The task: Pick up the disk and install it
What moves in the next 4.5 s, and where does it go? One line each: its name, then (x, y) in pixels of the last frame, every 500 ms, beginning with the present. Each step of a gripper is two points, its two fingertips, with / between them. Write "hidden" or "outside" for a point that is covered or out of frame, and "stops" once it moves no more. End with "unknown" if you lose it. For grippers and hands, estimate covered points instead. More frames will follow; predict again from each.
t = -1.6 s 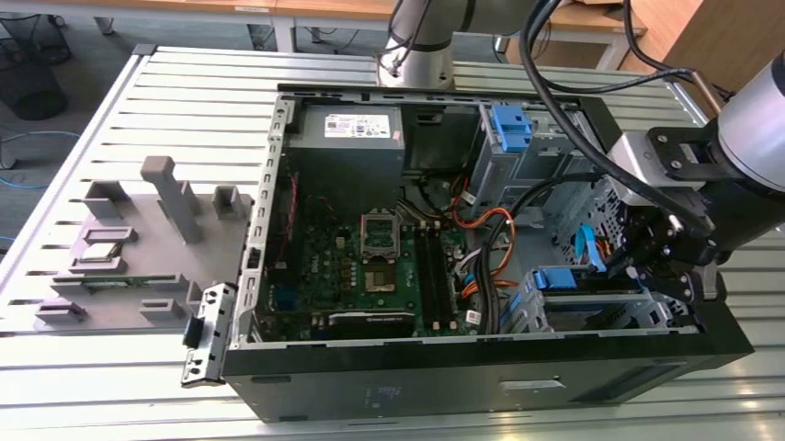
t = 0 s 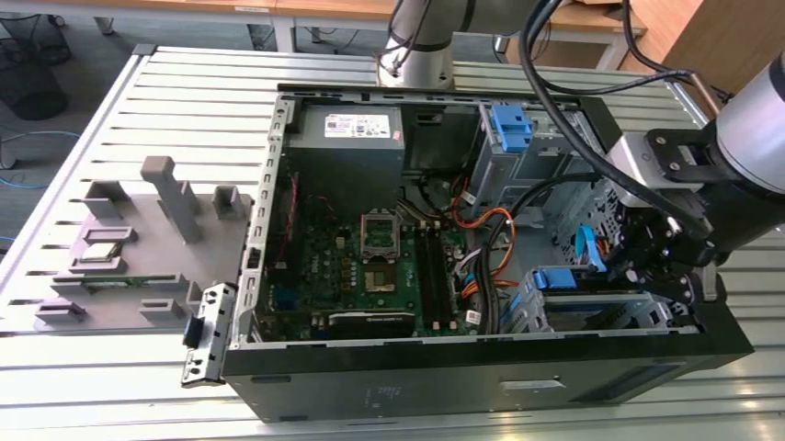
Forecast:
gripper: (619, 264)/(625, 278) (621, 261)/(627, 276) (627, 255)/(632, 270) (633, 249)/(639, 263) (634, 248)/(640, 263) (634, 252)/(640, 267) (632, 255)/(639, 269) (631, 254)/(637, 268) (626, 249)/(632, 263) (623, 247)/(629, 261)

